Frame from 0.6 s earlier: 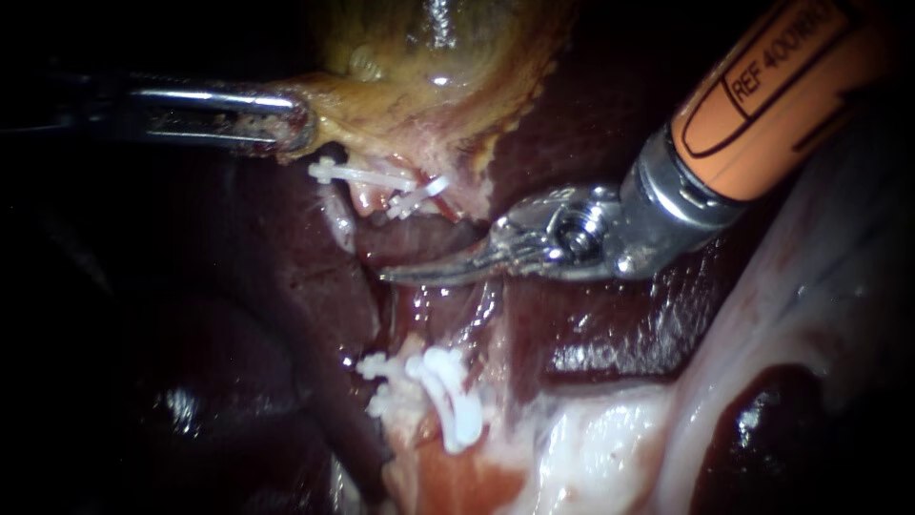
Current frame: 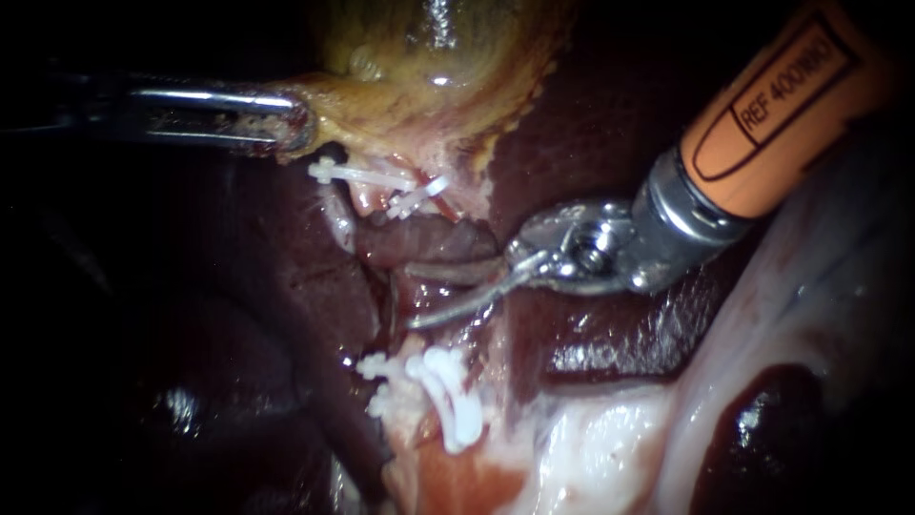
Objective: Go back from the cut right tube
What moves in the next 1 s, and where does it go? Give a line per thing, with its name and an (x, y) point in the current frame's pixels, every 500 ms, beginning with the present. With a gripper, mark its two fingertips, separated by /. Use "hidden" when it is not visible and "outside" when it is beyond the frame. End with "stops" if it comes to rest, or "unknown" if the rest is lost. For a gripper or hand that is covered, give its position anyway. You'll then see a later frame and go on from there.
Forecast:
left gripper: (312, 114)/(307, 137) (312, 114)/(307, 137) (332, 126)/(327, 149)
right gripper: (405, 269)/(410, 325) (513, 262)/(518, 340) (582, 250)/(582, 332)

